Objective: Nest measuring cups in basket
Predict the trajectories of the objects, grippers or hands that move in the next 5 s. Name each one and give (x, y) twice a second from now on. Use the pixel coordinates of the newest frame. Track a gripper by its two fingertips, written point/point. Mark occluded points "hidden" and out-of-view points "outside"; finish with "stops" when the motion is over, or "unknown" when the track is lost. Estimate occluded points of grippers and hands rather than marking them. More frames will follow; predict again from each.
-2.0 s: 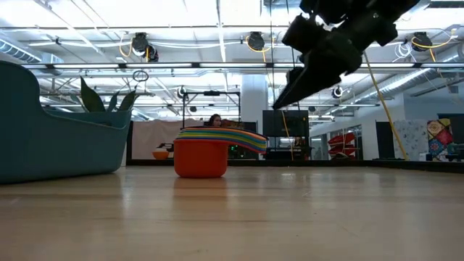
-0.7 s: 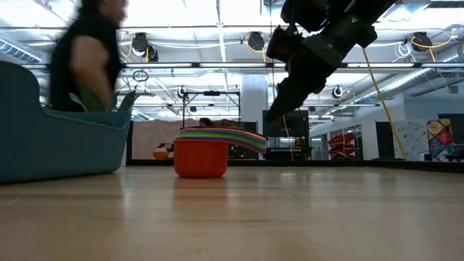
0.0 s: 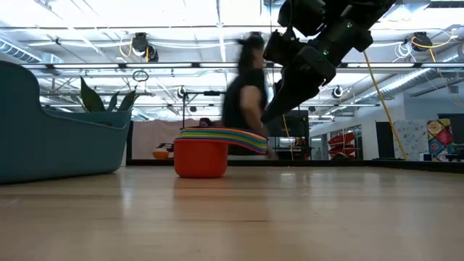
robot's left gripper: outside outside outside outside outside outside (211, 8)/(204, 5) (230, 38)/(216, 41) (250, 73)/(232, 79) (256, 87)/(237, 88) (252, 94)/(233, 95)
robot's right gripper: (265, 120)/(263, 123) (258, 124)/(258, 124) (256, 138)/(256, 138) (254, 137)/(254, 137) (256, 124)/(256, 124) (258, 125)/(258, 125) (284, 98)/(284, 98) (357, 103)/(353, 106) (430, 140)/(415, 161) outside/(451, 163) outside/(446, 141)

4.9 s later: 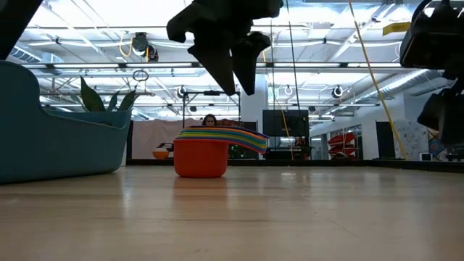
robot's left gripper: (251, 94)/(231, 94) (251, 97)/(233, 96) (250, 116)/(233, 116) (255, 115)/(240, 114) (247, 128)/(233, 127) (248, 139)/(232, 139) (248, 139)/(232, 139) (253, 138)/(239, 138) (240, 153)/(225, 155) (246, 152)/(232, 155) (250, 151)/(235, 154)
robot's right gripper: outside/(448, 145) outside/(450, 141) outside/(450, 140) outside/(449, 138) outside/(448, 133) outside/(455, 131) stops

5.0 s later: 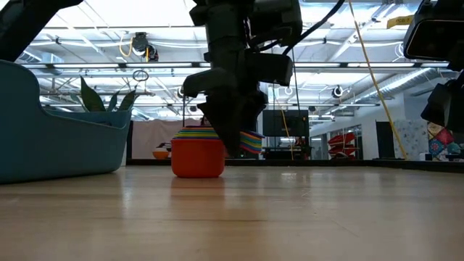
stack of colorful measuring cups: (207, 151) (206, 151) (205, 151) (196, 150) (186, 142) (188, 114) (168, 71) (121, 39) (55, 56) (48, 76) (57, 92)
robot's left gripper: (250, 151)/(235, 154) (247, 151)/(238, 153) (247, 151)/(238, 153) (234, 152)/(224, 154) (225, 152)/(213, 154) (228, 119)/(216, 119) (207, 74)/(197, 73) (157, 43)/(146, 41) (91, 58)/(72, 57) (77, 79)/(53, 81) (87, 89)/(72, 92)
robot's right gripper: outside/(455, 130) outside/(455, 130) outside/(455, 130) outside/(454, 130) outside/(454, 130) outside/(455, 130) outside outside outside/(454, 147) (432, 110)/(425, 147) (417, 108)/(415, 145)

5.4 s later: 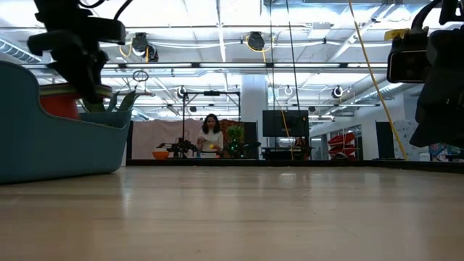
stack of colorful measuring cups: (64, 104) (63, 112) (62, 120) (63, 130) (64, 136) (65, 137) hidden hidden hidden hidden hidden
robot's left gripper: (101, 103)/(95, 104) (93, 110)/(96, 110) (76, 127)/(83, 128) (74, 126)/(82, 128) (73, 134)/(83, 137) (72, 135)/(82, 137) (73, 135)/(84, 137) (70, 141)/(83, 145) (71, 144)/(82, 148) (72, 140)/(88, 145) (73, 126)/(88, 132)
robot's right gripper: (418, 109)/(414, 145) (423, 110)/(412, 144) (460, 113)/(432, 148) (457, 103)/(429, 141) (455, 94)/(426, 134) (455, 94)/(425, 134) (457, 93)/(426, 133) outside/(435, 130) stops

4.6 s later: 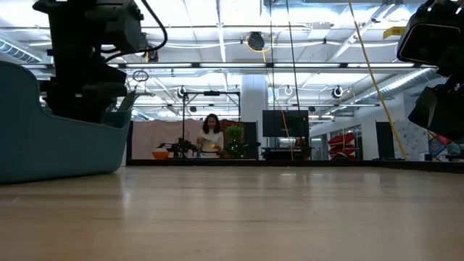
robot's left gripper: (75, 138)/(92, 142) (79, 122)/(95, 127) (119, 67)/(131, 69) (153, 31)/(153, 31) outside outside outside outside outside outside outside
robot's right gripper: outside/(435, 131) outside/(435, 131) outside/(435, 131) (429, 99)/(409, 134) (395, 93)/(386, 124) (346, 92)/(345, 92) (272, 88)/(272, 88) (194, 87)/(194, 87) (150, 81)/(150, 81) (159, 95)/(159, 95) (141, 107)/(141, 107)

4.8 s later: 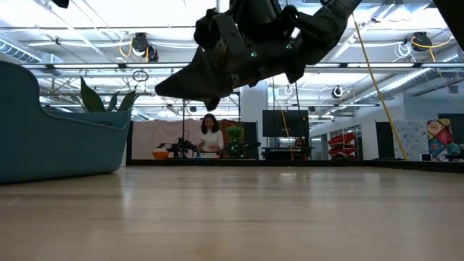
teal plastic basket: (51, 133) (51, 133) (51, 133) (51, 133) (51, 133) (50, 133) (44, 134) (41, 134) (43, 133) stops
robot's right gripper: (158, 94)/(158, 94) (116, 97)/(116, 97) (125, 106)/(125, 106) (118, 109)/(118, 109) (98, 120)/(98, 120) (103, 125)/(103, 125) (111, 128)/(111, 128) (70, 147)/(70, 147) (84, 142)/(84, 142) (107, 99)/(107, 99) (268, 75)/(268, 75)

